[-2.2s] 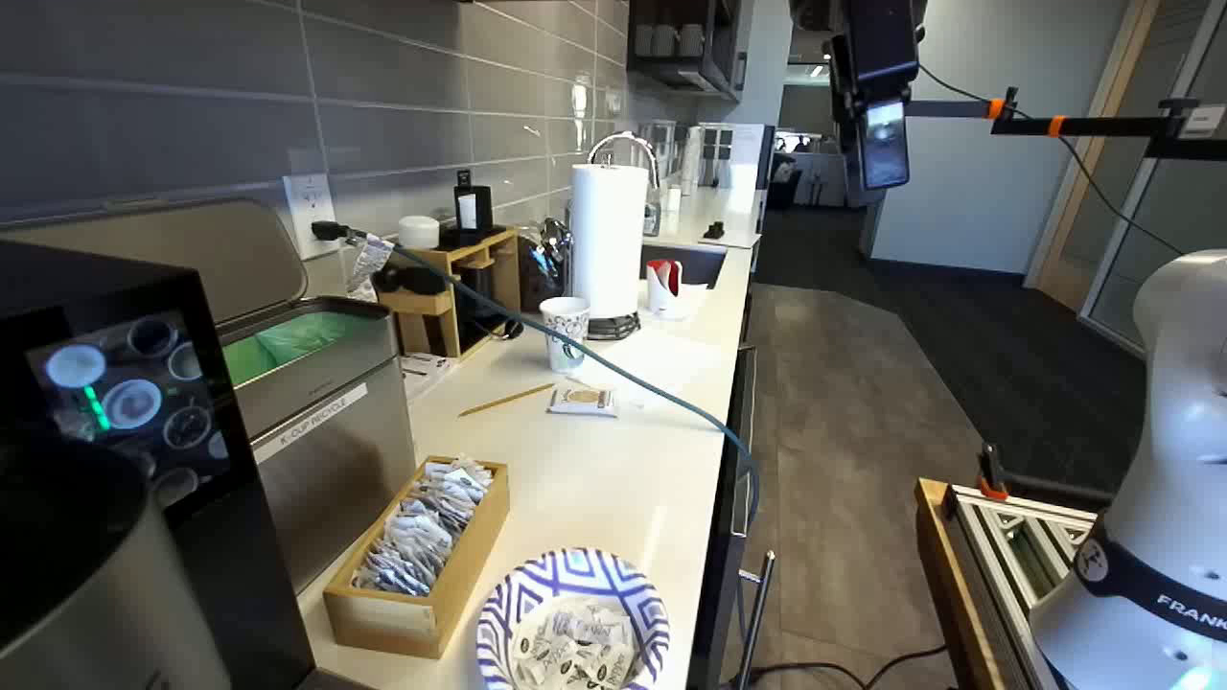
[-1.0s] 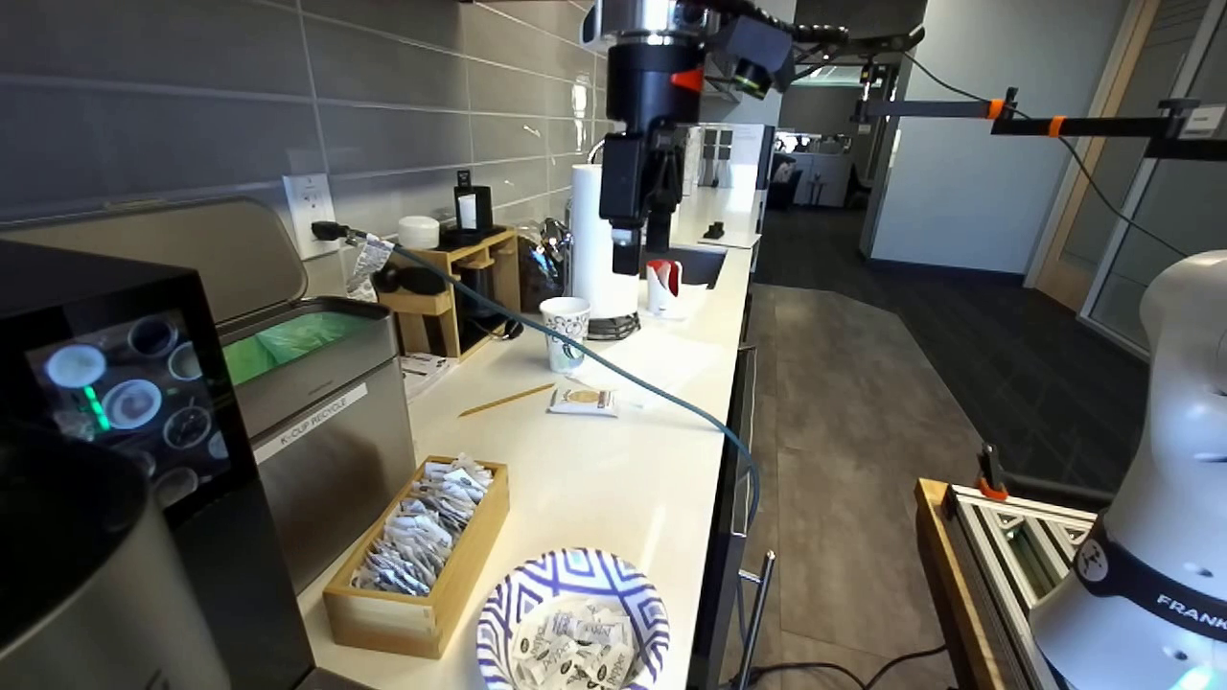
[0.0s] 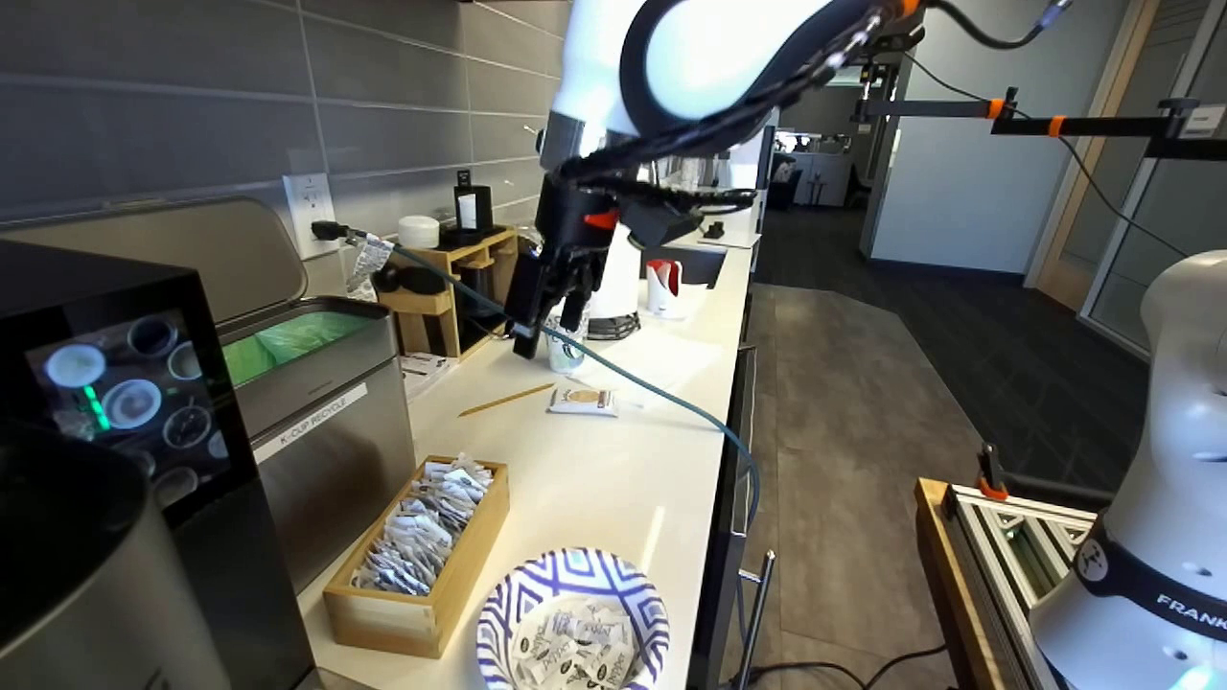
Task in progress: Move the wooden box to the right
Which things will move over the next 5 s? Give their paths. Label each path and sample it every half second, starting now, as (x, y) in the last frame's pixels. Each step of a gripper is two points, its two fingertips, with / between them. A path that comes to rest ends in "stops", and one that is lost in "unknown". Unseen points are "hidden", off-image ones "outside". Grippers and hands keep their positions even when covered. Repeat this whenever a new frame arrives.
gripper: (567, 329)/(527, 354) (551, 394)/(511, 427) (533, 402)/(494, 436) (519, 413)/(482, 449) (502, 422)/(468, 462) (496, 428)/(465, 470) (488, 426)/(461, 467) (507, 430)/(483, 469) (509, 432)/(487, 466) (489, 455)/(480, 471) (482, 462)/(479, 467)

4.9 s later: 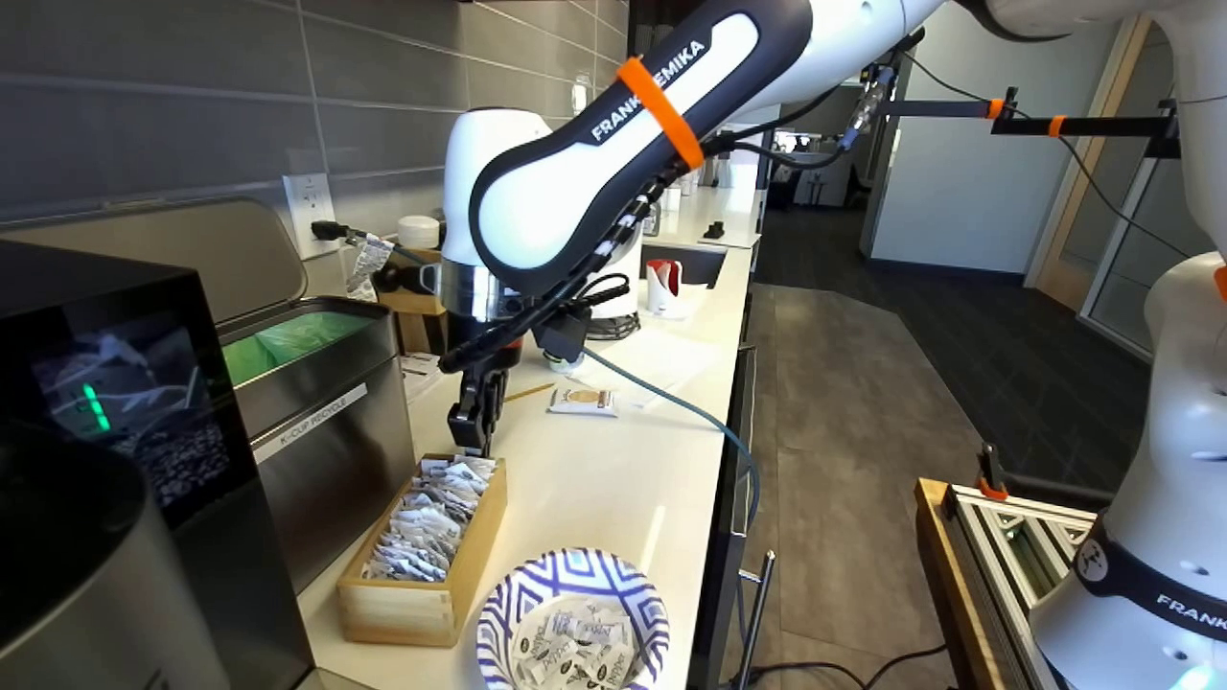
wooden box of packets: (424, 548) (422, 518) (496, 460) (580, 422) (613, 410) (663, 350) (723, 299) (744, 293) (736, 297) (735, 297) (716, 298)
gripper: (481, 463)/(478, 468) (483, 438)/(480, 443) (554, 389)/(550, 392) (657, 370)/(653, 372) (683, 366)/(679, 368) (726, 319)/(720, 320) (795, 277)/(789, 277) (812, 278)/(806, 277) (794, 285)/(788, 285) (795, 284)/(788, 283) (768, 286)/(762, 286)

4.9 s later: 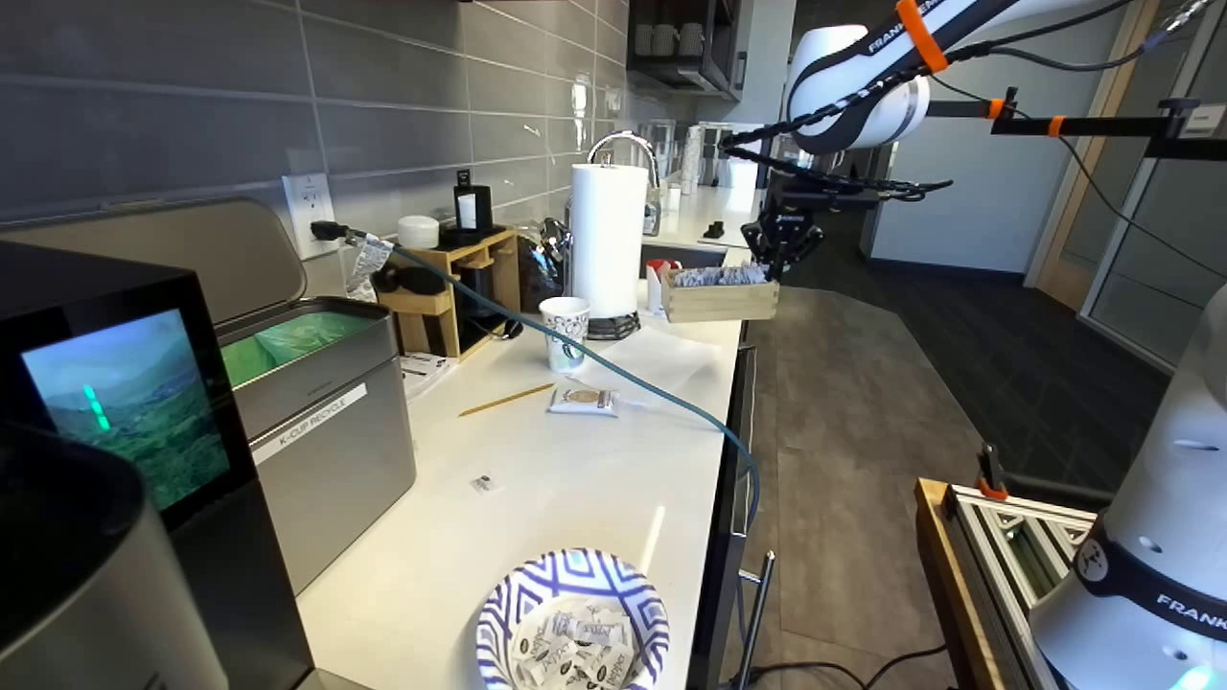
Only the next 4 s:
wooden box of packets: (721, 295) (687, 319) (663, 322) (657, 330) (655, 338) (652, 346) stops
gripper: (773, 284)/(767, 284) (738, 301)/(732, 302) (714, 309)/(709, 309) (712, 321)/(707, 321) (711, 328)/(706, 329) (702, 333)/(697, 333) (702, 330)/(684, 330) (722, 313)/(681, 315) (734, 302)/(689, 307)

